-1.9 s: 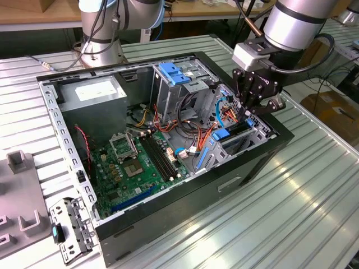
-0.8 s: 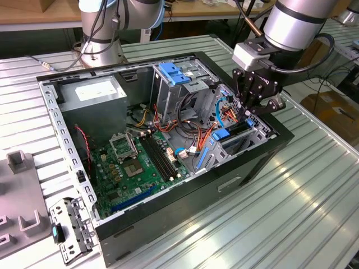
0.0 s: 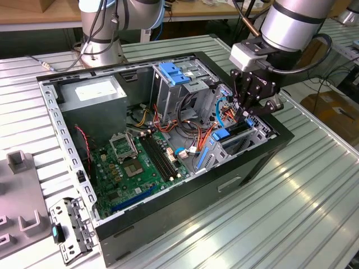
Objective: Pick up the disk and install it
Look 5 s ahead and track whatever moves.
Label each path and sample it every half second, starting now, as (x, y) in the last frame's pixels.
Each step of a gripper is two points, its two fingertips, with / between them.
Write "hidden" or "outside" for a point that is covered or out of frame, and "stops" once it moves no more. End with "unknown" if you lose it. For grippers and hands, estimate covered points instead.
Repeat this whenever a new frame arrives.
gripper: (241, 117)/(241, 117) (237, 119)/(237, 119) (237, 118)/(238, 118) (238, 111)/(238, 111) (236, 102)/(236, 102) (232, 97)/(232, 97) (228, 93)/(228, 93) (226, 91)/(226, 91) (229, 94)/(229, 94) (230, 94)/(237, 98) (228, 94)/(235, 97)

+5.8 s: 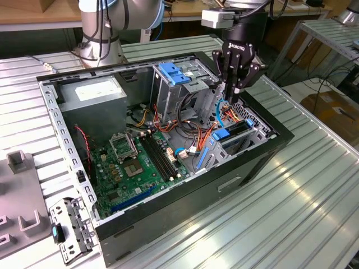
gripper: (229, 98)/(235, 101) (230, 101)/(233, 102) (231, 102)/(233, 103) (231, 104)/(233, 105) (234, 108)/(236, 109) (235, 111)/(237, 112) (233, 111)/(235, 112) stops

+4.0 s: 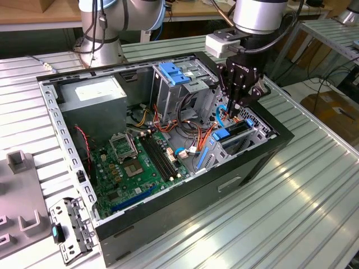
gripper: (233, 112)/(234, 113) (233, 112)/(235, 114) (233, 112)/(235, 114) (233, 112)/(235, 114) (231, 112)/(233, 114) (233, 114)/(235, 116) (236, 118)/(238, 120) stops

